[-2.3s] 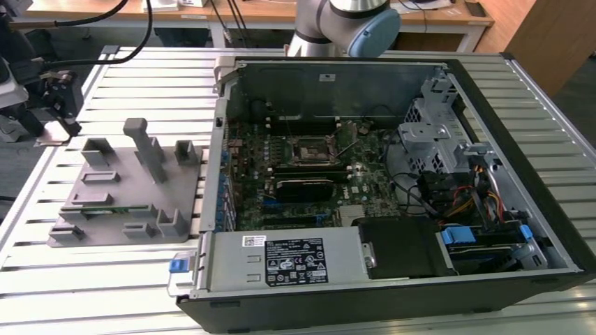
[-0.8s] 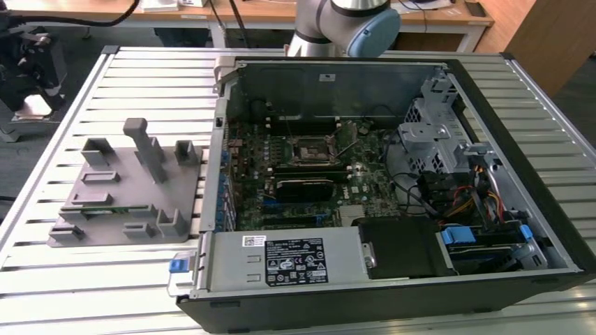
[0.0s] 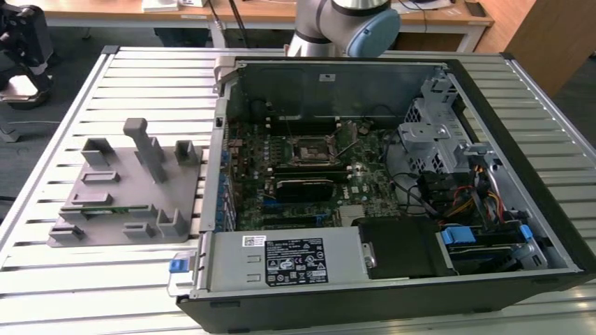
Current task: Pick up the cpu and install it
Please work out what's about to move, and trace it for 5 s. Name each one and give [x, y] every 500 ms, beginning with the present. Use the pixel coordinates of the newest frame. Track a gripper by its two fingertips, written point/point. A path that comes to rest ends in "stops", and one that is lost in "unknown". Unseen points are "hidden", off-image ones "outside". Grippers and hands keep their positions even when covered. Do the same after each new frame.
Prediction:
square silver CPU: [18, 89] [30, 89] [47, 89] [62, 88] [72, 86] [79, 83] [90, 81] [109, 82] [128, 82] [147, 82] [166, 83]
gripper: [44, 88]/[7, 88] [55, 88]/[19, 87] [75, 88]/[39, 88] [90, 88]/[55, 87] [89, 81]/[53, 80] [94, 79]/[58, 79] [112, 81]/[77, 80] [131, 81]/[96, 81] [148, 82]/[114, 81] [166, 82]/[132, 82] [184, 83]/[150, 82]

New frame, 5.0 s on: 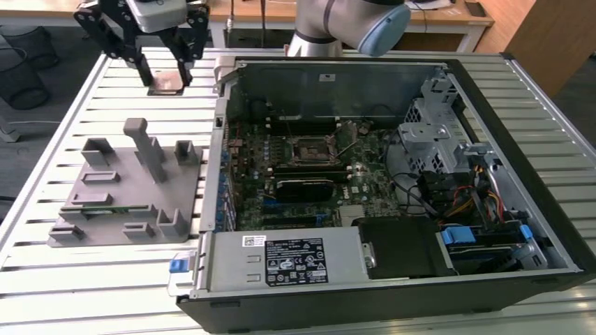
square silver CPU: [166, 83] [181, 83] [201, 84] [216, 84] [232, 83] [243, 80] [252, 78] [262, 77] [273, 77] [284, 77] [296, 76]
gripper: [184, 83]/[150, 82] [201, 83]/[168, 82] [218, 83]/[185, 83] [235, 83]/[203, 83] [251, 83]/[219, 82] [259, 79]/[228, 79] [267, 78]/[236, 77] [277, 77]/[247, 77] [288, 77]/[258, 77] [301, 77]/[271, 77] [313, 76]/[283, 76]

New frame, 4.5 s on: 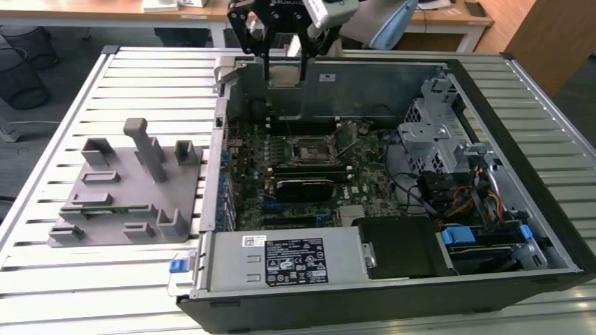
square silver CPU: [284, 77] [296, 76] [306, 75] [313, 75] [320, 75] stops
gripper: [301, 77]/[271, 77] [313, 76]/[283, 76] [323, 75]/[293, 75] [333, 74]/[304, 74] [337, 74]/[308, 74] stops

